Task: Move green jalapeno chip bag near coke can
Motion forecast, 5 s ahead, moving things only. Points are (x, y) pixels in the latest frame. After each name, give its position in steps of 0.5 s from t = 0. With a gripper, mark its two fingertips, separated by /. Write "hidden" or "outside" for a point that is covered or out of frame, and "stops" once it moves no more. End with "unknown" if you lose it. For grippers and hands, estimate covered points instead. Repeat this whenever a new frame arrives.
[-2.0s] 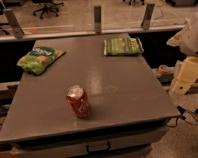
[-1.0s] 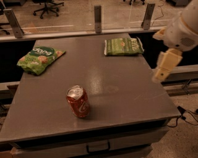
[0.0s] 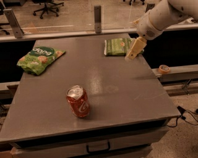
green jalapeno chip bag: (123, 47) (123, 47) (123, 47) (123, 47) (123, 47) (123, 47) (122, 46) (123, 40) (123, 34) (122, 29) (112, 30)
robot gripper: (127, 60)/(131, 24) (125, 56)/(131, 22) (124, 53)/(132, 23) (123, 53)/(133, 28) (121, 52)/(129, 35) (119, 51)/(124, 40) (118, 49)/(121, 44) (120, 42)/(122, 37) (120, 36)/(121, 31) (119, 30)/(121, 26) (109, 31)/(111, 27)

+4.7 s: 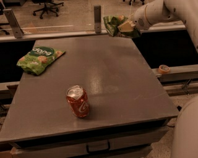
green jalapeno chip bag: (121, 27) (107, 32) (92, 36) (92, 41) (91, 45) (90, 46) (90, 50) (91, 56) (93, 62) (94, 67) (95, 71)
robot gripper: (118, 28)/(120, 24) (104, 33)/(106, 28) (90, 38)/(92, 33) (91, 43)/(92, 37) (93, 48)/(92, 40) (92, 49)/(91, 42) (92, 52)/(91, 45) (95, 57)/(93, 50) (96, 63)/(94, 56) (98, 69)/(95, 61) (103, 75)/(96, 62)

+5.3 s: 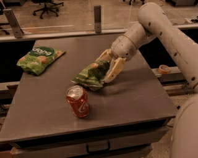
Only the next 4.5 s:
robot gripper: (106, 81)/(95, 62) (118, 85)/(94, 60) (119, 88)/(94, 62) (121, 89)/(95, 63) (123, 85)/(98, 59) (125, 82)/(101, 55) (140, 62)/(121, 27) outside outside outside

